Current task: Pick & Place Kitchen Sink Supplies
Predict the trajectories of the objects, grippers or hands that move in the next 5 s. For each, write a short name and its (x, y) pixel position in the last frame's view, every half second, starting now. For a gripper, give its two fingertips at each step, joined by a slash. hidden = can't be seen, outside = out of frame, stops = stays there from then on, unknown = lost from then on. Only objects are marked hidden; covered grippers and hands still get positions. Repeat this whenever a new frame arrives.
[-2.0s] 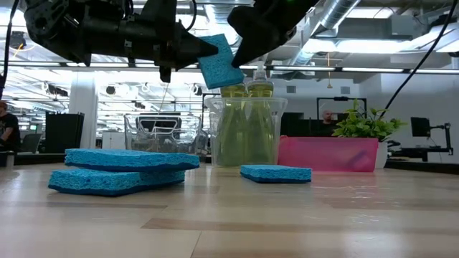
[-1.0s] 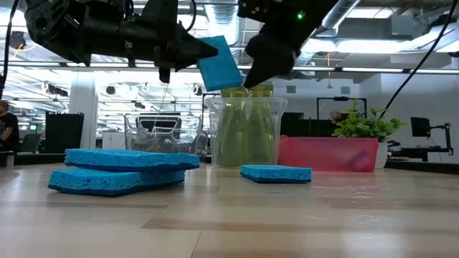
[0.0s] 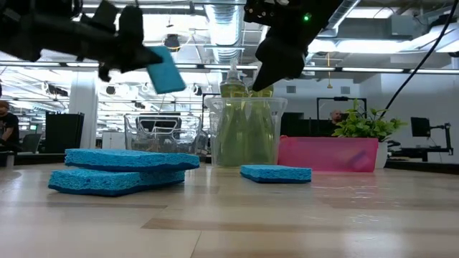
blue sponge: (164, 70) (156, 81) (163, 81) (158, 103) hidden hidden hidden hidden hidden hidden hidden
blue sponge: (275, 173) (275, 173) (275, 173) (275, 173) (275, 173) (275, 173) (275, 173) (275, 173) (275, 173) (268, 173) (259, 170)
left gripper: (163, 58)/(161, 62) (153, 71)/(151, 74) (161, 71)/(159, 74) (163, 73)/(159, 78) (165, 74)/(159, 83) (169, 64)/(167, 76) (175, 51)/(177, 65) (182, 39)/(186, 55) (189, 27)/(195, 45) (191, 26)/(198, 44) (192, 28)/(199, 46)
right gripper: (252, 89)/(256, 92) (249, 87)/(252, 90) (246, 86)/(250, 88) (245, 85)/(250, 88) (245, 84)/(250, 87) (258, 80)/(263, 84) (271, 93)/(278, 97) (278, 118)/(288, 123) (285, 144)/(298, 149) (279, 158)/(293, 165) (272, 168)/(285, 176)

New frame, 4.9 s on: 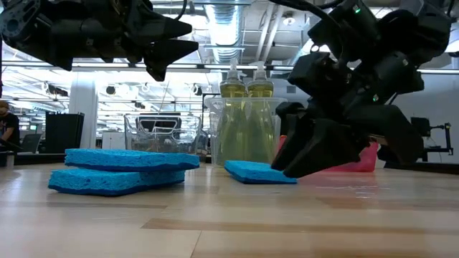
blue sponge: (260, 172) (256, 163) (255, 99) (229, 57) (215, 51) (211, 55) (208, 55) (201, 56) (193, 58) (187, 68) (186, 113)
left gripper: (192, 28)/(199, 46) (192, 28)/(199, 46) (197, 34)/(201, 54) (199, 37)/(202, 59) (200, 37)/(201, 59) (200, 41)/(201, 57) (202, 49)/(200, 52) (194, 51)/(193, 54) (187, 52)/(186, 55) (181, 57)/(179, 60) (176, 79)/(171, 83)
right gripper: (272, 168)/(286, 176) (274, 170)/(282, 175) (270, 107)/(272, 111) (239, 63)/(244, 67) (222, 56)/(228, 60) (217, 58)/(222, 63) (215, 57)/(220, 62) (220, 66)/(224, 72) (224, 74)/(228, 83) (230, 82)/(233, 93) (238, 90)/(241, 101)

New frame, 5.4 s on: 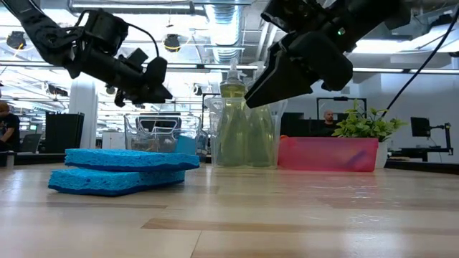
blue sponge: (131, 160) (131, 160) (131, 160) (131, 160) (118, 157) (105, 155) (146, 110) (178, 82) (195, 88) (195, 84) (199, 77)
blue sponge: (116, 181) (116, 181) (116, 181) (116, 181) (106, 178) (95, 176) (120, 174) stops
left gripper: (173, 97)/(166, 101) (176, 95)/(170, 100) (183, 51)/(181, 61) (152, 13)/(161, 29) (149, 12)/(158, 30) (146, 11)/(155, 30) (146, 12)/(155, 31) (159, 30)/(160, 47) (178, 62)/(172, 77) (179, 64)/(173, 79) (179, 67)/(174, 81)
right gripper: (244, 97)/(248, 107) (223, 125)/(231, 139) (204, 146)/(216, 163) (199, 137)/(214, 157) (172, 142)/(182, 159) (146, 147)/(149, 162) (166, 113)/(169, 120) (190, 88)/(193, 93) (198, 85)/(202, 90) (198, 78)/(202, 83) (202, 67)/(207, 71)

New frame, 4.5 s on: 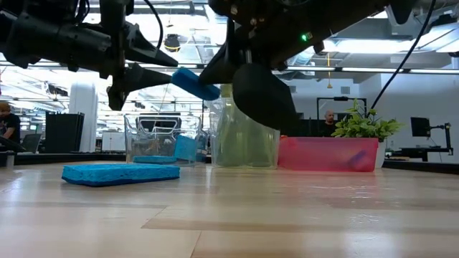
blue sponge: (195, 84) (199, 77) (197, 61) (198, 59) (198, 59) (225, 115) (249, 169) (249, 173) stops
left gripper: (179, 64)/(173, 79) (179, 67)/(174, 81) (170, 29)/(167, 45) (167, 34)/(164, 50) (166, 37)/(163, 53) (164, 39)/(163, 55) (162, 46)/(163, 63) (152, 50)/(157, 68) (123, 56)/(136, 72) (122, 98)/(127, 109) (121, 141)/(118, 145)
right gripper: (198, 78)/(202, 83) (202, 67)/(207, 71) (206, 61)/(209, 66) (218, 56)/(222, 60) (224, 55)/(233, 61) (227, 54)/(238, 61) (225, 56)/(234, 63) (207, 68)/(213, 75) (186, 111)/(190, 116) (212, 109)/(217, 114) (237, 108)/(244, 112)

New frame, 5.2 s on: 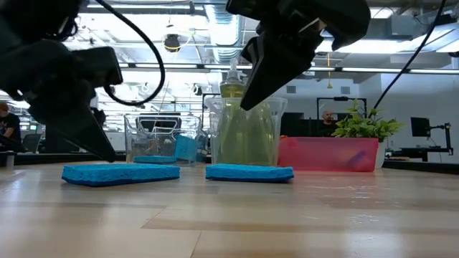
blue sponge: (249, 173) (249, 173) (249, 173) (249, 173) (249, 173) (249, 173) (249, 173) (245, 171) (239, 141) (233, 96) (212, 33)
blue sponge: (120, 174) (129, 171) (139, 165) (150, 124) (161, 84) (171, 117) (174, 152) stops
left gripper: (115, 157)/(111, 162) (126, 159)/(119, 164) (136, 159)/(126, 163) (147, 120)/(139, 124) (157, 82)/(151, 85) (165, 78)/(159, 82) (171, 80)/(166, 85) (177, 63)/(174, 71) (174, 50)/(173, 60) (166, 40)/(168, 52) (179, 26)/(179, 41)
right gripper: (240, 106)/(247, 110) (243, 107)/(250, 111) (245, 108)/(253, 113) (248, 110)/(256, 115) (251, 112)/(259, 117) (252, 119)/(261, 125) (250, 146)/(260, 155) (248, 167)/(255, 177) (244, 139)/(249, 146) (237, 90)/(242, 97) (211, 29)/(217, 35)

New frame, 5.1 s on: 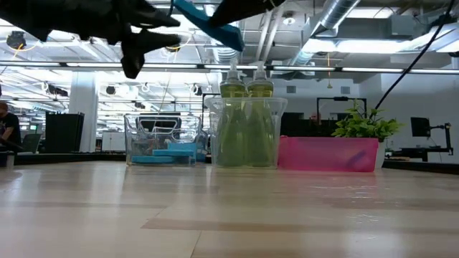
blue sponge: (209, 24) (213, 34) (213, 41) (211, 46) (213, 45) (195, 43) (165, 44) (162, 52) (156, 81) (152, 134) (153, 140)
left gripper: (181, 24)/(181, 39) (183, 21)/(186, 37) (187, 17)/(187, 34) (193, 22)/(191, 38) (196, 32)/(194, 40) (181, 34)/(178, 37) (155, 32)/(152, 36) (155, 41)/(152, 45) (155, 49)/(151, 53) (157, 51)/(150, 55) (154, 21)/(154, 24)
right gripper: (208, 21)/(214, 27) (213, 30)/(219, 36) (212, 38)/(218, 45) (207, 42)/(213, 48) (204, 40)/(209, 45) (205, 32)/(209, 37) (207, 21)/(212, 27) (207, 23)/(212, 29) (208, 25)/(213, 30) (210, 29)/(215, 35) (219, 47)/(225, 56)

